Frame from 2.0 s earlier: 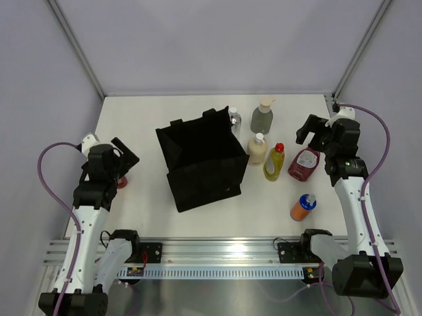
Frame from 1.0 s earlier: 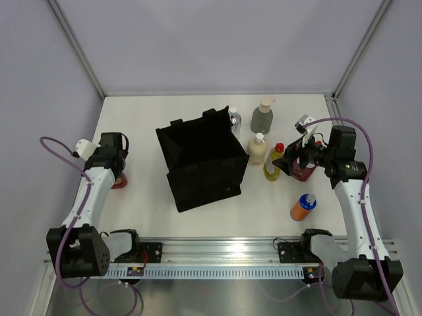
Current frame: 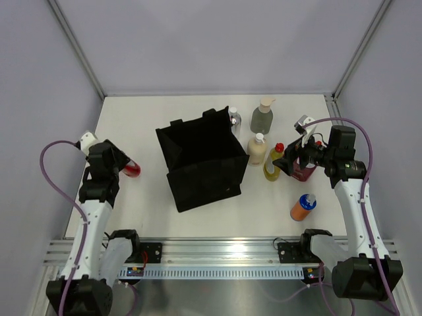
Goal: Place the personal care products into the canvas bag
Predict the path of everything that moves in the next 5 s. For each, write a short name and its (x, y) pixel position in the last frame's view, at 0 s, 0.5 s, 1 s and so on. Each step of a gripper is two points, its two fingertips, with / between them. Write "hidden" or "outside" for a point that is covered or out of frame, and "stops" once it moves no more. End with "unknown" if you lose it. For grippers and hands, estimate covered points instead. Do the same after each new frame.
red dish soap bottle: (124, 165) (140, 136) (181, 113) (210, 140) (215, 153) (214, 163) (215, 169) stops
yellow dish soap bottle: (274, 163) (274, 163) (274, 163) (274, 163) (274, 163) (274, 163) (274, 163) (276, 163) (284, 160) (280, 132) (230, 99)
black canvas bag: (202, 159) (202, 159) (204, 159) (204, 159) (206, 158) (213, 157) stops
robot's left gripper: (114, 159)/(122, 152) (131, 130)/(142, 126) (175, 103)/(187, 104) (213, 134)/(223, 138) (225, 152)/(234, 156) (227, 142)/(245, 152) (205, 116)/(227, 130) (162, 140)/(186, 151) (143, 147)/(168, 155) (141, 149)/(166, 157) (127, 154)/(152, 159)
robot's right gripper: (273, 162)/(288, 146) (273, 162)/(287, 147) (273, 163)/(286, 149) (273, 163)/(286, 149) (273, 163)/(287, 149) (274, 163)/(289, 149) (267, 159)/(286, 153) (272, 155)/(282, 154) (279, 163)/(290, 158) (277, 130)/(288, 122) (233, 94)/(240, 85)

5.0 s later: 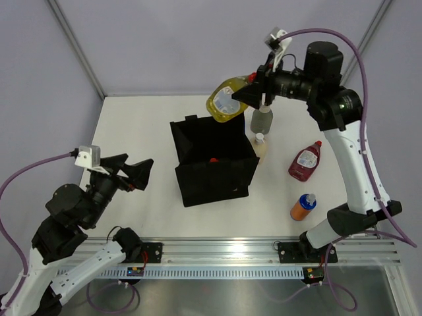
yellow dish soap bottle: (229, 98) (220, 129) (218, 143) (221, 147) stops
robot's left gripper: (127, 154)/(152, 159) (132, 158)/(156, 163) (136, 160)/(160, 165) (143, 159)/(167, 165) (152, 158)/(175, 166) (160, 152)/(182, 161) (158, 152)/(180, 162) (152, 156)/(174, 167) (149, 158)/(172, 169) stops
robot's right gripper: (233, 94)/(240, 85) (216, 125)/(223, 117) (211, 144)/(218, 135) (209, 146)/(219, 129) (236, 122)/(247, 99) (271, 151)/(288, 135) (279, 165)/(297, 151) (289, 180)/(309, 168) (288, 187)/(307, 175) (290, 203)/(307, 192) (296, 210)/(311, 199)

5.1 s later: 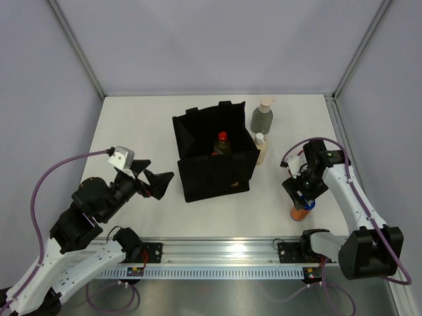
orange pump bottle with blue top: (303, 207) (301, 197) (279, 161) (242, 117) (214, 136) (210, 144) hidden (209, 157) stops
robot's left gripper: (151, 161)/(173, 172) (151, 161)/(173, 172) (152, 160)/(174, 171) (152, 157)/(175, 167) (154, 156)/(176, 166) (157, 158)/(179, 168) (158, 158)/(180, 168) (161, 151)/(184, 160) (163, 152)/(184, 161) stops
robot's right gripper: (297, 209)/(311, 199) (296, 205)/(309, 195) (295, 159)/(309, 147) (241, 120)/(249, 108) (211, 141)/(217, 128) (205, 157)/(212, 144) (206, 148)/(213, 129) (272, 129)/(288, 116) (264, 151)/(280, 149) (249, 153)/(268, 149) (249, 148)/(266, 145)

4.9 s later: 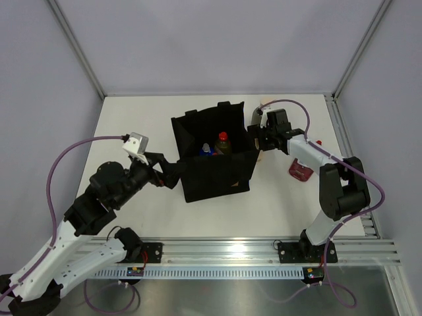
orange pump bottle with blue top: (206, 157) (206, 157) (206, 157) (206, 157) hidden hidden (210, 150) stops
cream pump bottle: (254, 147) (254, 121) (247, 88) (214, 126) (204, 138) (195, 146) (196, 152) (193, 160) stops
robot's left gripper: (164, 155)/(186, 163) (157, 156)/(178, 165) (155, 157)/(176, 166) (152, 159)/(174, 167) (155, 161)/(177, 169) (154, 161)/(176, 169) (156, 162)/(178, 170) (162, 149)/(184, 156) (168, 97)/(195, 97) (168, 78)/(190, 76) (173, 105)/(192, 106)
robot's right gripper: (249, 148)/(266, 145) (260, 146)/(278, 138) (232, 86)/(250, 69) (206, 131)/(218, 116) (196, 143)/(205, 131) (189, 154)/(197, 144) (197, 164)/(205, 152) (201, 158)/(210, 140) (252, 103)/(266, 91) (262, 111)/(273, 104) (251, 113)/(261, 100)

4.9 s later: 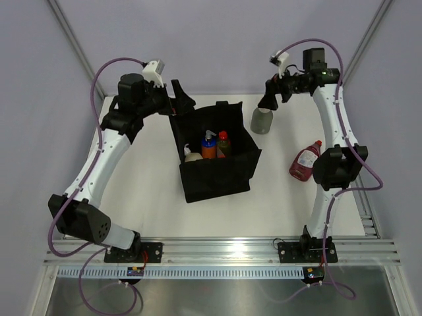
silver bottle: hidden hidden hidden hidden hidden (241, 106) (244, 97) (247, 76) (235, 77) (231, 86) (223, 109)
robot's left gripper: (175, 101)/(194, 101) (170, 111)/(190, 113) (171, 112)/(190, 112) (172, 111)/(191, 112) (188, 97)/(206, 103) (204, 98)/(222, 108) (206, 98)/(224, 109) (209, 89)/(229, 99) (223, 83)/(242, 97) (223, 95)/(238, 104) (206, 121)/(221, 134)
robot's right gripper: (258, 106)/(268, 94) (240, 122)/(248, 108) (228, 123)/(237, 110) (223, 127)/(233, 119) (224, 127)/(233, 119) (236, 112)/(246, 109) (238, 87)/(247, 85) (244, 61)/(251, 62) (226, 76)/(229, 77) (220, 85)/(224, 85) (244, 78)/(253, 71)

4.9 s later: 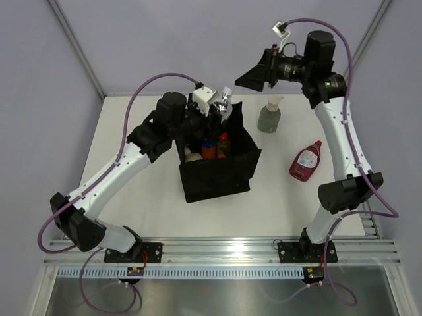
silver bottle: (224, 106) (220, 128) (228, 132) (232, 153) (232, 157) (232, 157) (232, 157) (232, 157) (232, 157) (232, 157) hidden
dark red dish soap bottle: (305, 163) (305, 163) (305, 163) (305, 163) (306, 162) (307, 160) (308, 156) (307, 147) (297, 120) (249, 97) (219, 120)
robot's left gripper: (210, 116)/(225, 128) (202, 137)/(214, 151) (211, 138)/(221, 153) (213, 131)/(224, 151) (186, 117)/(206, 136) (163, 142)/(185, 158) (166, 147)/(187, 161) (169, 149)/(189, 164) (173, 151)/(191, 167) (166, 151)/(186, 166) (155, 155)/(176, 169)
robot's right gripper: (236, 82)/(244, 75) (266, 94)/(280, 85) (282, 122)/(299, 115) (289, 134)/(307, 129) (304, 148)/(327, 151) (300, 160)/(321, 168) (299, 156)/(317, 164) (301, 154)/(308, 157) (301, 125)/(308, 125) (231, 92)/(235, 83) (216, 130)/(220, 123)

